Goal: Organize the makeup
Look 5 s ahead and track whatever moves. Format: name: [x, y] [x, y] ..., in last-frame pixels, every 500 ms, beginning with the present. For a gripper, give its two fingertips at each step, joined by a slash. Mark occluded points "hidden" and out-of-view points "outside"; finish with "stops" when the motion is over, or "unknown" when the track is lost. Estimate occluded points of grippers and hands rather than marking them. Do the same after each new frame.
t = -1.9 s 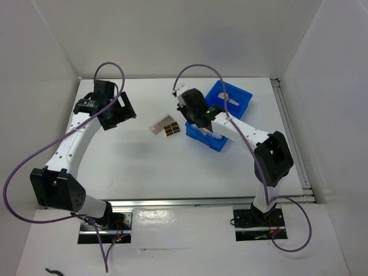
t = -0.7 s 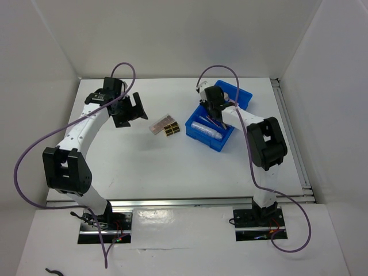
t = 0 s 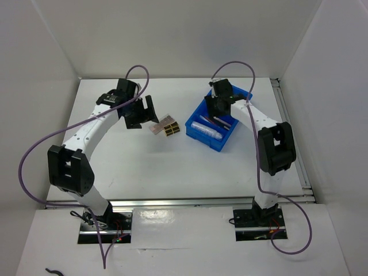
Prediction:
blue compartment tray: [219, 116] [219, 116] [218, 119] [209, 135] [206, 141] stops
pink eyeshadow palette: [162, 124] [162, 124] [162, 124] [162, 124] [162, 124] [162, 124] [162, 124] [162, 125] [160, 125] [156, 122] [170, 106]
clear plastic bottle: [206, 131] [206, 131] [208, 135] [201, 155] [198, 164] stops
small round cream jar: hidden [223, 97] [220, 98] [209, 111] [204, 117] stops
small pink tube: hidden [232, 102] [229, 103] [220, 116] [216, 122] stops
pale pink makeup stick: [220, 120] [220, 120] [219, 122] [211, 140] [208, 147] stops
black makeup pen with beige end: [218, 123] [218, 123] [219, 126] [212, 144] [208, 152] stops
thin white makeup pencil: [209, 121] [209, 121] [209, 125] [201, 144] [197, 152] stops
dark red lip pencil: [213, 122] [213, 122] [213, 125] [205, 144] [202, 152] stops
robot's left gripper: [142, 127]/[158, 121] [143, 127]/[160, 122] [142, 126]/[159, 120] [144, 122]/[160, 117] [152, 128]/[168, 123] [155, 120]/[170, 116] [150, 122]/[166, 121] [154, 122]/[170, 124] [155, 124]/[170, 126] [151, 121]/[161, 122] [158, 106]/[168, 102]
robot's right gripper: [211, 116]/[222, 113] [241, 109]/[251, 113] [238, 114]/[239, 115] [231, 133]/[232, 133] [222, 119]/[236, 124] [226, 115]/[241, 120] stops

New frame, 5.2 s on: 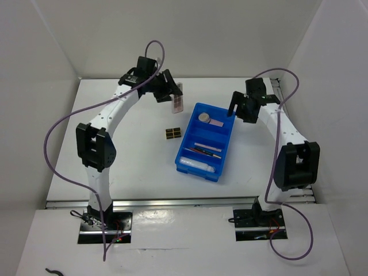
pink eyeshadow palette: [178, 98] [216, 112] [218, 110] [218, 113] [220, 122] [220, 123] [220, 123] [219, 119] [218, 119] [217, 118] [215, 114]
robot's left gripper: [173, 100]/[182, 94] [213, 114]/[220, 106] [212, 111]/[218, 102] [211, 117]/[220, 104] [213, 116]/[223, 104] [202, 103]/[212, 92] [166, 82]/[176, 72] [156, 93]/[167, 84] stops
robot's right gripper: [229, 115]/[244, 120] [242, 116]/[258, 123] [244, 123]/[260, 131] [244, 124]/[260, 132] [243, 125]/[259, 132] [227, 133]/[237, 135] [212, 127]/[222, 129] [206, 124]/[219, 123] [213, 127]/[224, 122] [218, 124]/[222, 122] [218, 117]/[220, 116]

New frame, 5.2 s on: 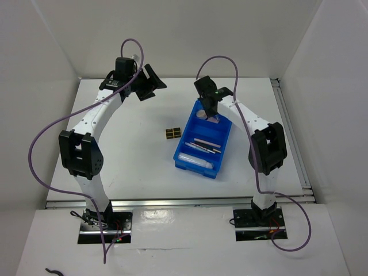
pink eyeshadow palette: [213, 112] [211, 108] [209, 105] [210, 108] [210, 112] [212, 114] [216, 117] stops
robot's left gripper: [155, 94]/[166, 86] [155, 94]/[166, 86] [154, 94]/[165, 86] [154, 94]/[165, 86] [154, 95]/[165, 87] [155, 100]/[165, 93] [159, 121]/[170, 118] [161, 128]/[173, 126] [153, 132]/[166, 131] [151, 134]/[165, 132] [163, 129]/[176, 129]
robot's right gripper: [214, 114]/[216, 113] [208, 110]/[210, 109] [209, 102]/[211, 102] [206, 106]/[208, 105] [216, 108]/[222, 107] [224, 107]/[225, 107] [212, 113]/[217, 112] stops

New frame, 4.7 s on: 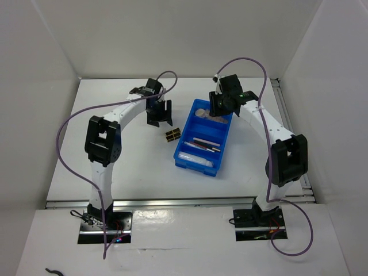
black and gold lipstick: [173, 132] [172, 132] [163, 132] [158, 131] [159, 130] [160, 129] [161, 127] [161, 127] [167, 116] [195, 106] [210, 122]
robot's left gripper: [159, 126]/[172, 125] [161, 131]/[174, 131] [146, 131]/[160, 130] [141, 133]/[158, 132] [146, 131]/[162, 132] [152, 127]/[167, 126] [158, 126]/[170, 126] [160, 129]/[166, 130] [162, 122]/[166, 123] [201, 113]/[205, 113] [207, 127]/[210, 128]
robot's right gripper: [210, 114]/[216, 114] [210, 114]/[216, 114] [211, 115]/[216, 114] [210, 115]/[215, 114] [209, 115]/[215, 114] [209, 116]/[215, 115] [209, 116]/[215, 115] [209, 116]/[215, 115] [211, 115]/[217, 114] [242, 104]/[248, 106] [248, 108]/[254, 110]

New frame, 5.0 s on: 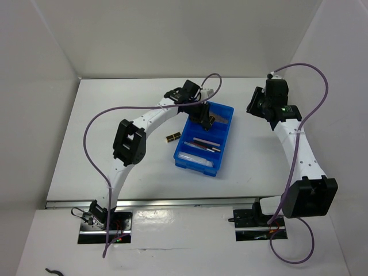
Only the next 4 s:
black and gold lipstick: [210, 122] [207, 129] stops
black and gold lipstick: [173, 137] [173, 137] [173, 137] [173, 136] [169, 133] [166, 121] [192, 118] [203, 122] [199, 127]
robot's left gripper: [207, 127]/[210, 128] [201, 124]/[212, 126] [162, 120]/[177, 123] [160, 136]/[174, 140] [168, 134]/[171, 134] [165, 116]/[169, 117] [204, 114]/[208, 115] [199, 120]/[204, 121] [193, 121]/[206, 122]

